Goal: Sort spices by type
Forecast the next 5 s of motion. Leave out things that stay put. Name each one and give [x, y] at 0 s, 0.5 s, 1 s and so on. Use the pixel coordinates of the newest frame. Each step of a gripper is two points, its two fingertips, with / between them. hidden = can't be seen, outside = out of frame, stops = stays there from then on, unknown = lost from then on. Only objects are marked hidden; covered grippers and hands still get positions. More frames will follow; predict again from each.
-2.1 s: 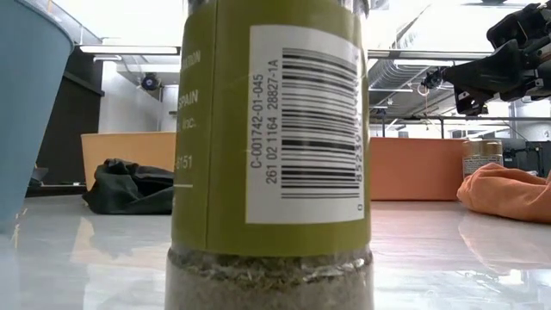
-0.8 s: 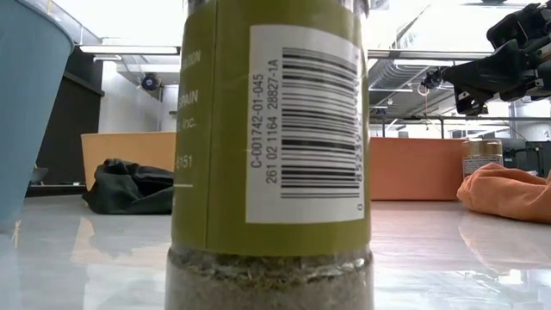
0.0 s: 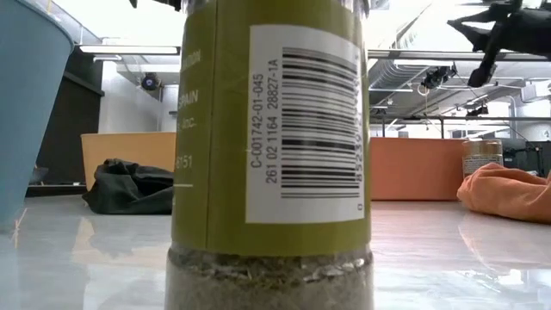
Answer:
gold-lidded spice jar: [482, 171] [482, 171] [482, 171] [482, 171] [482, 171] [482, 171] [442, 125] [402, 78] [370, 40] hidden hidden
robot's left gripper: [254, 29]/[263, 3] [250, 5]/outside outside outside [231, 0]/outside [231, 0]/outside [231, 0]/outside [231, 1]/outside [232, 1]/outside [251, 6]/outside [287, 33]/[288, 14]
robot's right gripper: [446, 19]/[446, 19] [393, 20]/[393, 20] [439, 89]/[442, 89] [471, 130]/[504, 122] [462, 147]/[497, 139] [460, 154]/[496, 147] [469, 165]/[498, 156] [461, 112]/[485, 117] [331, 31]/[344, 53] [292, 20]/[301, 44] [291, 8]/[298, 35]

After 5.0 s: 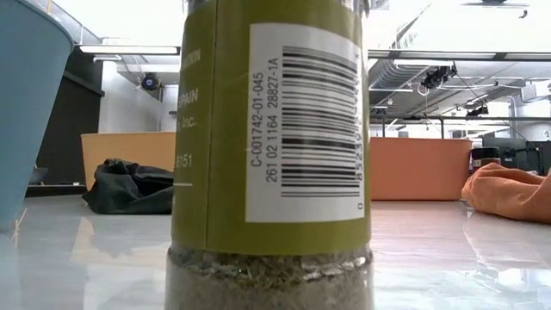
robot's left gripper: [287, 33]/[288, 14] [280, 44]/[280, 20] [273, 38]/[272, 11] [277, 32]/[275, 8] [241, 55]/[243, 37] [247, 50]/[247, 23] [260, 36]/[265, 7] [256, 11]/outside outside [275, 3]/outside outside
robot's right gripper: [291, 8]/[298, 35] [288, 7]/[294, 33] outside/[279, 14] outside/[278, 9] outside/[281, 6] outside/[281, 7] outside/[279, 5] outside/[282, 12] outside/[279, 3] outside outside

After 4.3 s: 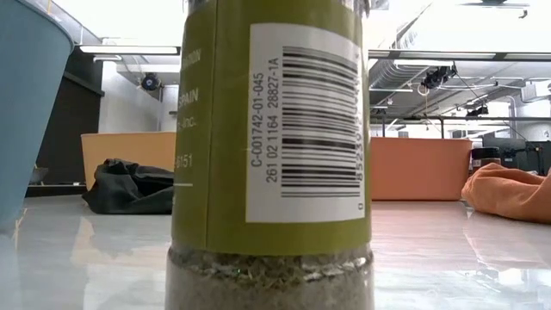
gold-lidded spice jar: hidden hidden hidden hidden hidden hidden [153, 115] [141, 132] hidden hidden hidden
robot's left gripper: outside outside outside outside [258, 19]/[261, 1] [192, 64]/[203, 54] [153, 111]/[171, 105] [155, 137]/[174, 134] [158, 160]/[177, 157] [160, 151]/[180, 150] [167, 137]/[188, 135]
robot's right gripper: outside outside outside outside outside outside [263, 13]/[278, 38] [258, 18]/[273, 45] stops

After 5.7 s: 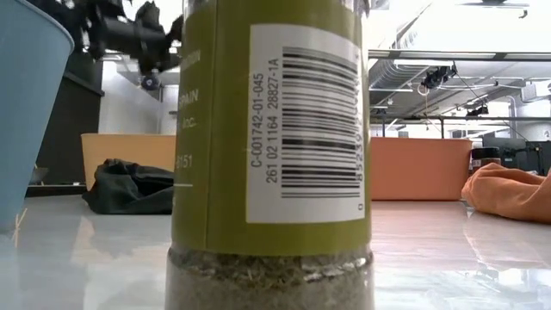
green-labelled herb jar: [272, 129] [272, 129] [272, 129] [272, 129] [272, 129] [272, 129] [272, 129] [272, 129] [273, 129] [336, 95] [323, 64]
robot's left gripper: [194, 57]/[208, 45] [274, 22]/outside outside outside outside outside outside [299, 15]/outside [304, 90]/outside [345, 83]/[340, 41] [323, 47]/[323, 39]
robot's right gripper: outside/[295, 23] [310, 2]/[322, 25] [328, 2]/[333, 26] outside outside outside outside outside outside outside outside/[385, 17]

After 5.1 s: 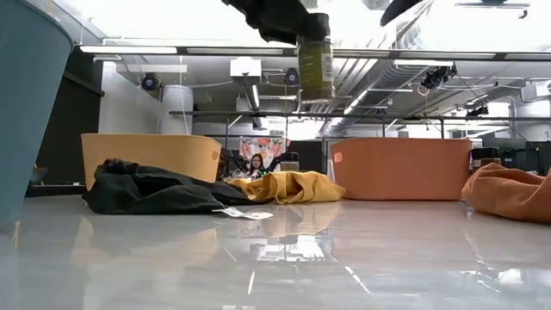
green-labelled herb jar: [315, 59] [300, 93] [300, 76] [296, 48] [300, 42] [309, 38] [319, 35] [315, 30] [302, 24] [295, 18] [298, 11]
robot's left gripper: [318, 47]/[319, 41] [302, 82]/[306, 80] [300, 70]/[306, 65] [291, 39]/[293, 27] [297, 38]/[299, 26] [297, 42]/[300, 30] [275, 43]/[278, 28] [283, 21]/[285, 1] [287, 9]/outside [294, 15]/outside [279, 29]/[280, 10]
robot's right gripper: [342, 0]/[376, 29] [332, 41]/[351, 57] [329, 41]/[334, 61] [306, 29]/[312, 43] [285, 46]/[294, 59] [292, 51]/[295, 55] [321, 45]/[324, 50] [300, 18]/[302, 26] [282, 7]/[284, 16] [281, 4]/[283, 14] outside

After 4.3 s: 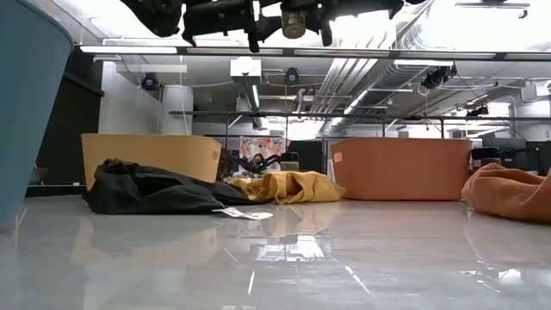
green-labelled herb jar: [294, 21] [297, 14] [300, 7] [304, 0] [297, 4] [290, 9] [284, 21] [282, 56] [285, 58] [287, 55] [294, 56]
robot's left gripper: [295, 17]/outside [272, 34]/[273, 16] [298, 17]/outside [300, 10]/outside [306, 3]/outside outside [287, 48]/[288, 38] [278, 82]/[278, 79] [281, 82]/[280, 80] [285, 77]/[284, 75] [284, 78]/[283, 75]
robot's right gripper: [279, 5]/[281, 15] outside outside outside outside outside outside/[307, 1] [300, 20]/[303, 38] [295, 29]/[298, 47] [287, 32]/[291, 49] [292, 42]/[296, 54]

